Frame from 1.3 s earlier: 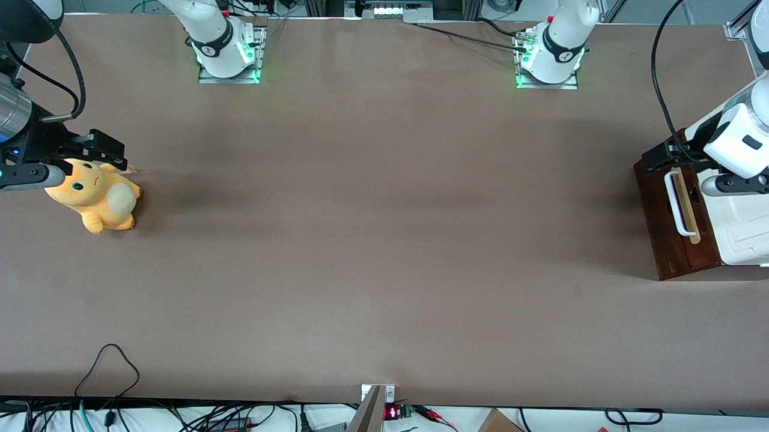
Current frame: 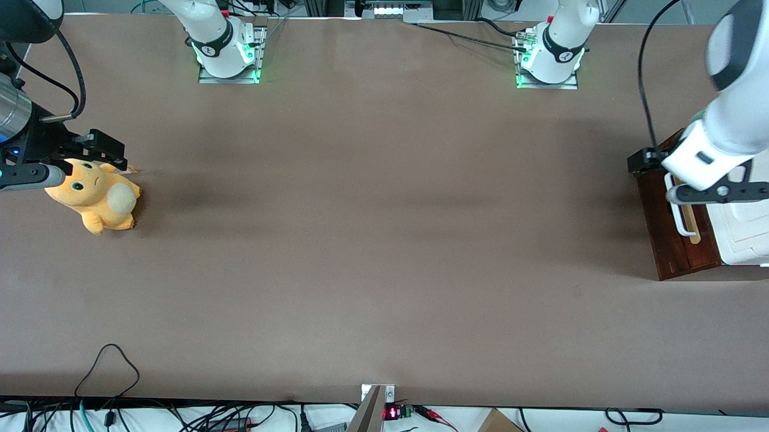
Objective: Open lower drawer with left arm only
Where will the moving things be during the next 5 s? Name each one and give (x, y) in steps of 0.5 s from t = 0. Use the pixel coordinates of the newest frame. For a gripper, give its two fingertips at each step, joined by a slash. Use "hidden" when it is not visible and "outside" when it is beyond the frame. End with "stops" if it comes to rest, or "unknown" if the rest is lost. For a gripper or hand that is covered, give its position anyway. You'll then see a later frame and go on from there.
gripper: (636, 173)/(688, 170) (616, 191)/(662, 180) (613, 191)/(653, 183) (625, 204)/(662, 199) (639, 210)/(666, 200) (665, 211)/(689, 202) (673, 209)/(690, 202) (676, 207)/(690, 202) (679, 206)/(691, 201) stops

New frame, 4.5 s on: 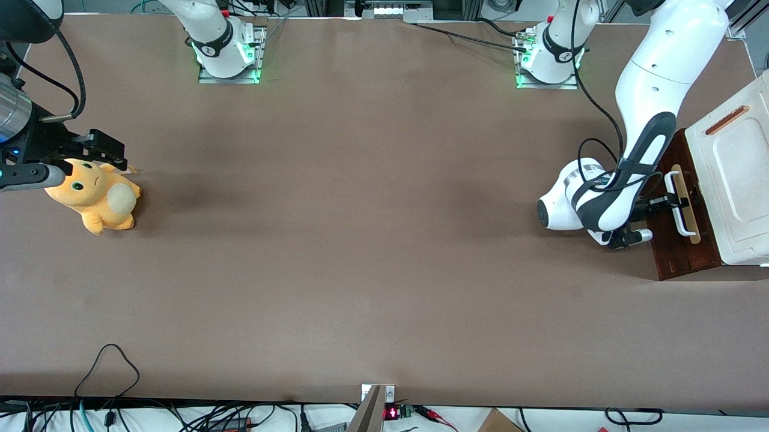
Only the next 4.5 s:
wooden lower drawer with white handle: (722, 202) (717, 202) (705, 203) (674, 205) stops
gripper: (682, 205)/(690, 202) (683, 204)/(689, 202) (664, 208)/(670, 206) (631, 211)/(636, 209) (623, 214)/(636, 211) (596, 213)/(631, 203) (580, 198)/(625, 187) (628, 196)/(676, 191) (620, 193)/(666, 192) (617, 193)/(663, 192)

